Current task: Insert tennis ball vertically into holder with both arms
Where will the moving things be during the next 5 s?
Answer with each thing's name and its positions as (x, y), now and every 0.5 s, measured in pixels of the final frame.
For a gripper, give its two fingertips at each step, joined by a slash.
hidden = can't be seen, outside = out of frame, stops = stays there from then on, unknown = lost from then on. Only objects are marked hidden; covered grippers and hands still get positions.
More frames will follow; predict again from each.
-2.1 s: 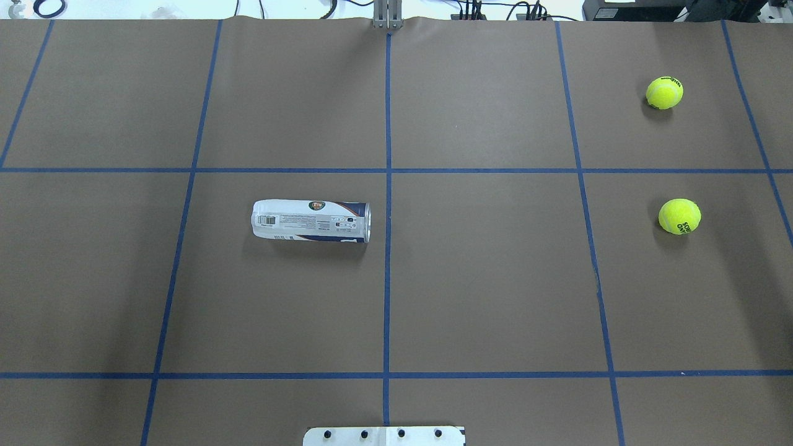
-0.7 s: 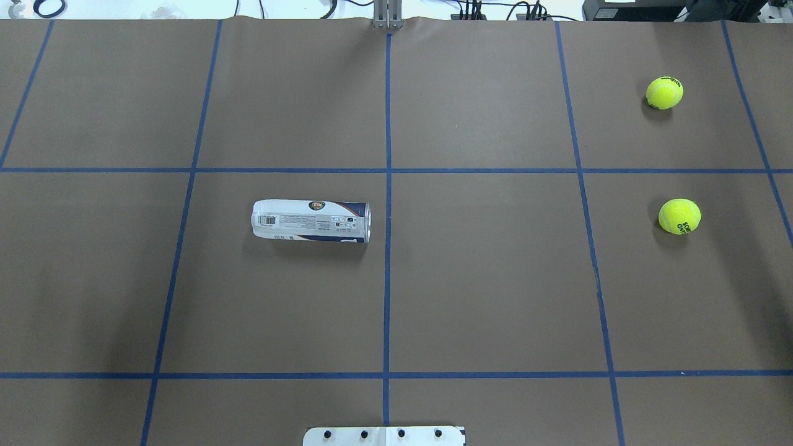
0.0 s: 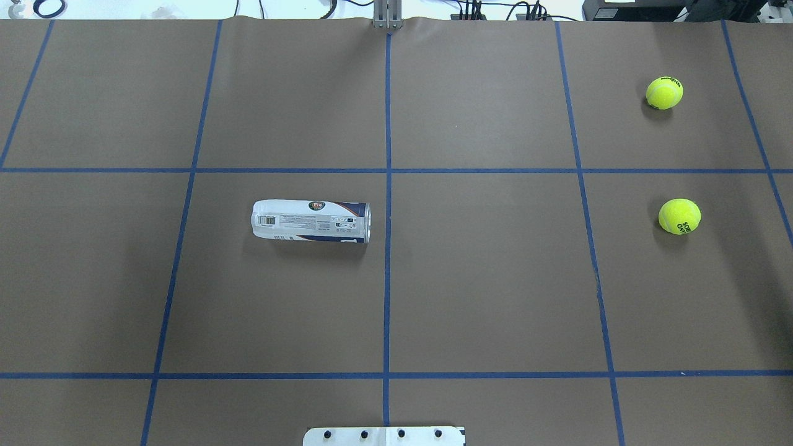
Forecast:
tennis ball can: (311, 221) (311, 221) (311, 221) (311, 221) (311, 221) (311, 221) (311, 221) (311, 220) (311, 217) (312, 214) (318, 205)
robot's left gripper: outside (84, 77)/(113, 109) (206, 105)/(225, 142) (291, 167)/(300, 210) (332, 178)/(335, 226) (360, 178)/(363, 224) (358, 183)/(359, 228) (360, 191)/(360, 235) (361, 196)/(362, 239) (362, 194)/(362, 236) (365, 194)/(365, 233)

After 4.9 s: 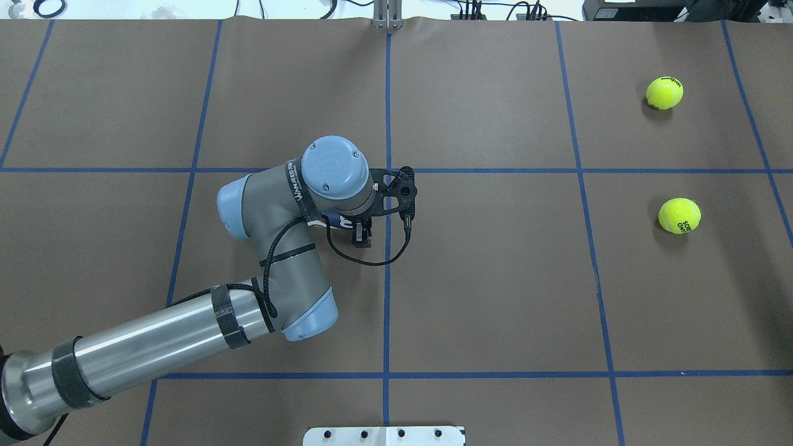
tennis ball can: (313, 211) (329, 193) (344, 175) (390, 142) (444, 115) (416, 107) (388, 98) (387, 118) (385, 139) (385, 157) (387, 162)
robot's left gripper: (364, 194)/(364, 234) (367, 193)/(367, 228) (399, 156)/(401, 194) (442, 106)/(454, 148) (471, 57)/(500, 96) (429, 33)/(461, 62) (378, 42)/(406, 68) (373, 93)/(399, 118) (382, 108)/(408, 136) (382, 113)/(409, 142) (385, 118)/(411, 147)
robot's right gripper: outside outside outside outside outside outside outside outside outside outside (740, 152)/(788, 154)

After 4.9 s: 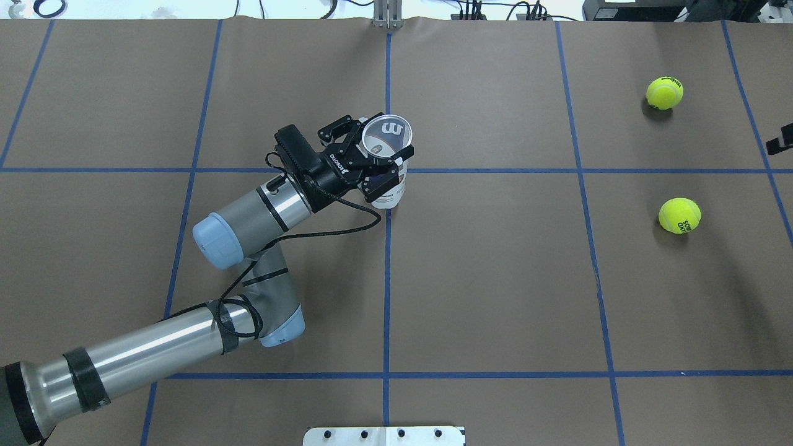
yellow tennis ball: (679, 216) (679, 216) (679, 216) (679, 216) (679, 216) (679, 216) (669, 209) (612, 181) (552, 148) (507, 119) (481, 92)
robot's right gripper: (769, 150)/outside (688, 165)/(737, 169) (671, 182)/(719, 183) (658, 195)/(704, 196) (658, 206)/(704, 206) (658, 216)/(704, 215) (657, 214)/(689, 212) (601, 183)/(631, 185) (531, 142)/(560, 153) (493, 111)/(522, 129) (464, 80)/(496, 105)

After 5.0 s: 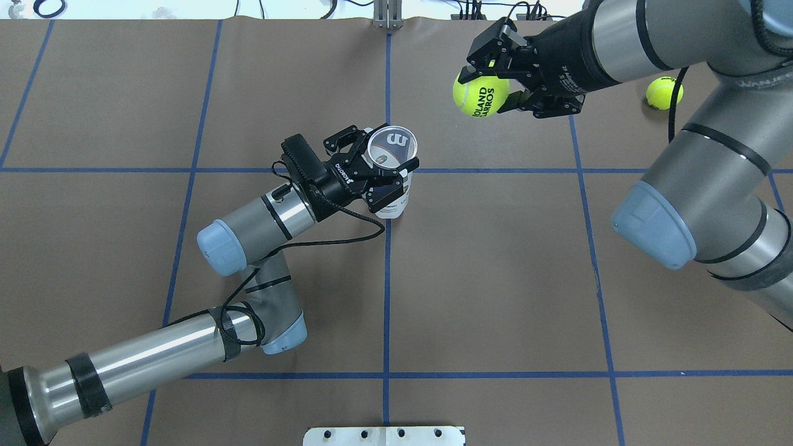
yellow tennis ball: (481, 92) (467, 90) (438, 105) (414, 115) (407, 121) (404, 129) (402, 136) (399, 144) (398, 147) (390, 179) (384, 202)
robot's left gripper: (390, 129)/(416, 159) (389, 130)/(417, 162) (389, 129)/(417, 162) (391, 132)/(419, 165) (392, 136)/(419, 169) (396, 144)/(423, 179) (397, 142)/(424, 177) (395, 139)/(423, 174) (393, 137)/(422, 174) (390, 133)/(420, 170) (389, 132)/(419, 170)
robot's right gripper: (464, 80)/(496, 105) (447, 76)/(482, 103) (416, 93)/(454, 119) (394, 104)/(433, 127) (386, 109)/(425, 132) (387, 118)/(424, 140) (385, 125)/(422, 145) (381, 134)/(419, 154) (381, 137)/(418, 156) (374, 134)/(426, 160) (373, 135)/(427, 160)

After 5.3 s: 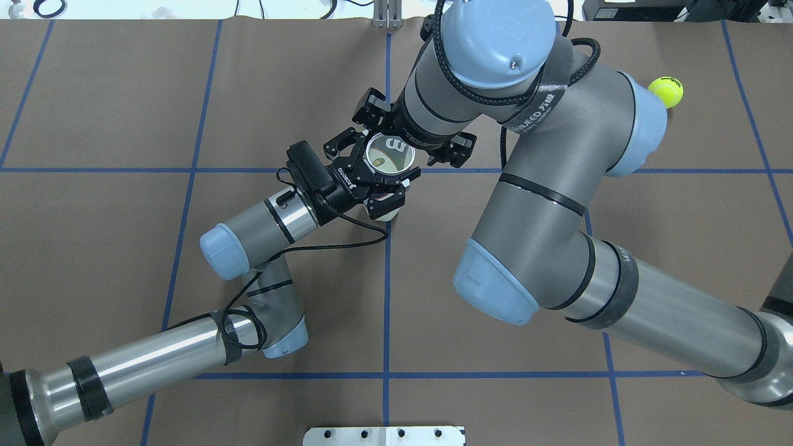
robot's left gripper: (388, 130)/(418, 168) (381, 121)/(412, 158) (380, 123)/(410, 160) (380, 130)/(409, 167) (379, 129)/(408, 166) (365, 132)/(392, 170) stops
robot's right gripper: (374, 135)/(429, 159) (382, 133)/(438, 153) (416, 125)/(472, 141) (450, 115)/(506, 128) (510, 99)/(565, 104) (554, 93)/(608, 93) (608, 91)/(656, 87) (640, 99)/(683, 92) (657, 89)/(700, 82) (653, 77)/(696, 70) (650, 86)/(692, 79)

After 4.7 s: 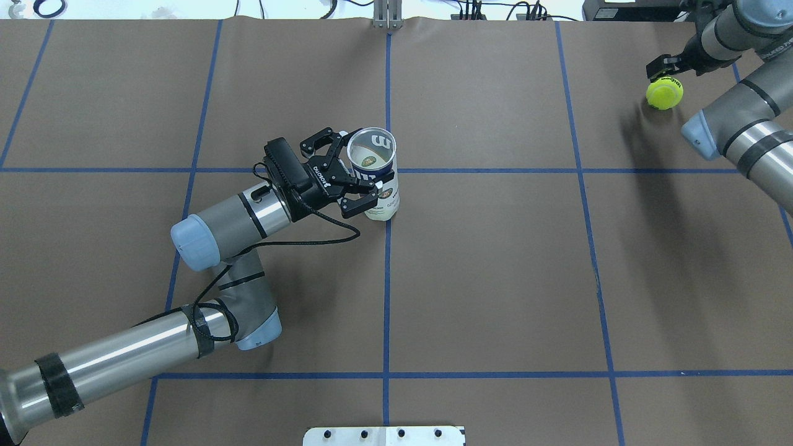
yellow tennis ball: (664, 93) (665, 93) (668, 94) (647, 78) (627, 62) (595, 50) (536, 70) (478, 95) (423, 120) (382, 146) (377, 171)
robot's right gripper: (653, 79)/(695, 72) (647, 91)/(689, 83) (650, 97)/(683, 91) (638, 83)/(668, 79) (610, 61)/(640, 62) (578, 46)/(611, 53) (522, 62)/(557, 75) (435, 88)/(473, 105) (379, 116)/(420, 132) (368, 128)/(411, 143) (356, 125)/(414, 144)

